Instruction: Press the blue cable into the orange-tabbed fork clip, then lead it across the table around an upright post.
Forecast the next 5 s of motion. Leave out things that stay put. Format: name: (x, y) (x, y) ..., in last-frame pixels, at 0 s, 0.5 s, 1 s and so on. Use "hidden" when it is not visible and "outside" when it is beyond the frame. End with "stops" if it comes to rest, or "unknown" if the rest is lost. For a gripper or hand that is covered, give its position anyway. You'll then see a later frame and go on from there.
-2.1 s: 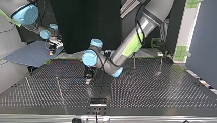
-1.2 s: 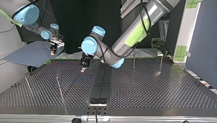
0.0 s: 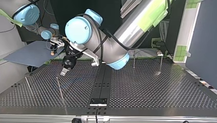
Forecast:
robot's left gripper: (64, 71) (66, 70) (61, 74) (54, 81) (62, 74) (67, 74) (72, 75) (77, 76) (78, 76) (77, 75) (74, 77)

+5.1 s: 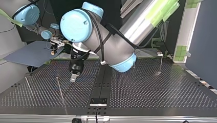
robot's left gripper: (73, 77) (76, 80) (81, 77) (85, 73) (90, 69) (93, 64) (96, 58) (103, 55) (109, 52) (114, 47) (118, 40)

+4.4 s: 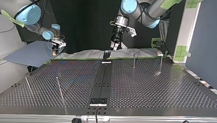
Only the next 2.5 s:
robot's left gripper: (113, 48) (117, 41) (121, 36) stops

